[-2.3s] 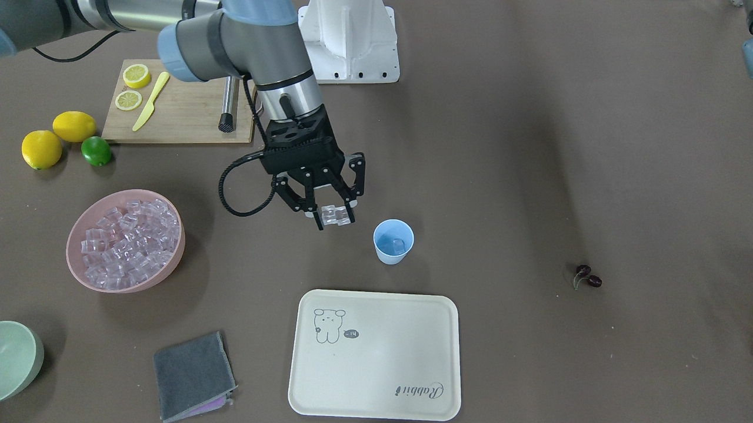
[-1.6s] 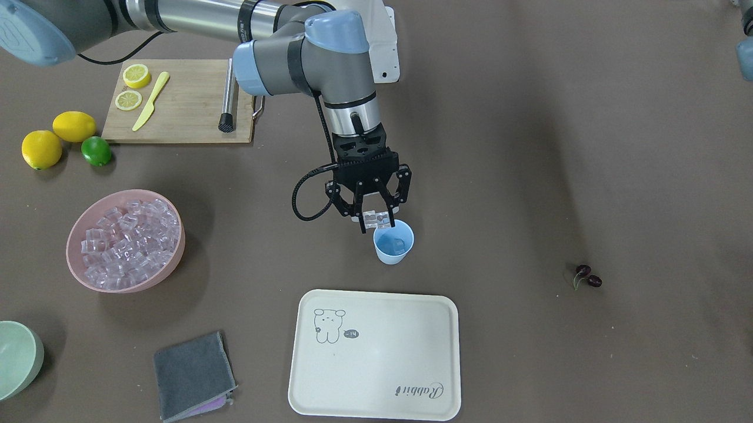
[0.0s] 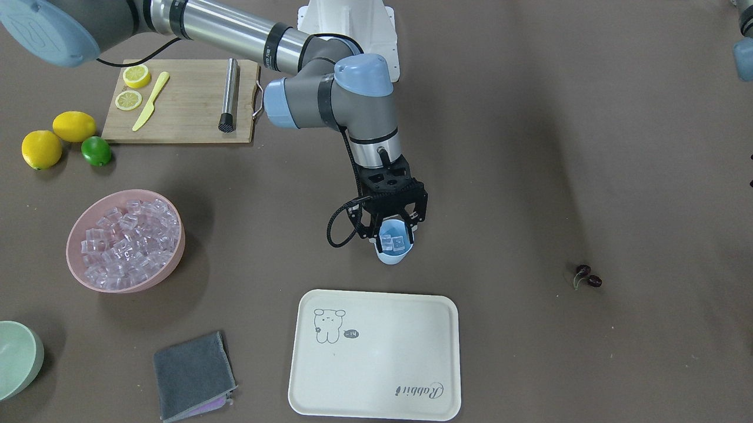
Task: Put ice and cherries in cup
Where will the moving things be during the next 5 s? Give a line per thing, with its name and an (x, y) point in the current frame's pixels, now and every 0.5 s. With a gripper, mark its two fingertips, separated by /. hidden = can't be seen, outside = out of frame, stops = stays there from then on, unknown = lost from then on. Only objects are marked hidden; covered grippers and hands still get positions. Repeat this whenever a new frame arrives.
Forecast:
pair of dark cherries: (587, 277) (587, 277) (587, 277) (587, 277) (587, 277) (587, 277) (587, 277) (588, 277) (573, 279) (548, 283) (486, 260)
left gripper: (380, 249)/(411, 241) (319, 249)/(360, 234) (257, 248)/(310, 227) (170, 247)/(229, 224) (99, 246)/(162, 223) (92, 246)/(155, 224) (86, 246)/(148, 226) (86, 246)/(148, 226) (83, 244)/(145, 224) (78, 240)/(141, 220) (78, 238)/(140, 219)
right gripper: outside outside (661, 221)/(712, 233) (613, 241)/(661, 251) (567, 261)/(609, 268) (566, 264)/(603, 271) (566, 267)/(597, 273) (575, 272)/(589, 275) (566, 274)/(573, 276) (544, 274)/(552, 276) (486, 249)/(494, 252)

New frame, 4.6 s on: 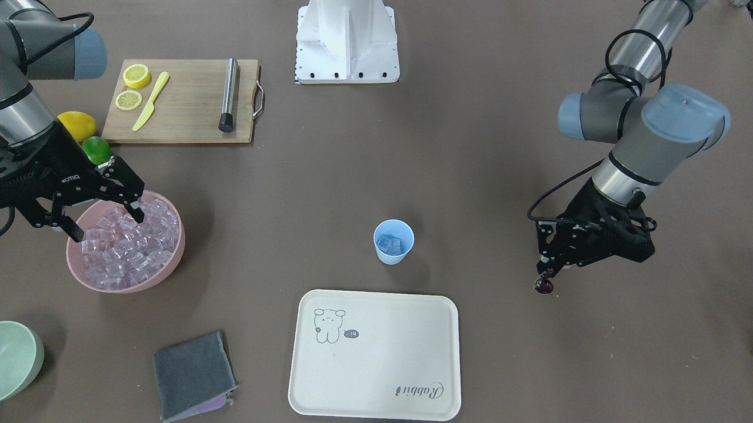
pair of dark cherries: (545, 283) (479, 257) (406, 231) (391, 230) (397, 241) stops
left gripper: (78, 240)/(140, 220) (78, 238)/(140, 219) (76, 237)/(138, 219) (74, 236)/(136, 217) (72, 234)/(135, 215) (36, 231)/(100, 214) outside outside outside outside outside
right gripper: (541, 274)/(549, 276) (479, 246)/(488, 249) (409, 221)/(417, 224) (390, 218)/(409, 228) (391, 224)/(426, 244) (468, 245)/(518, 266) outside outside outside outside outside

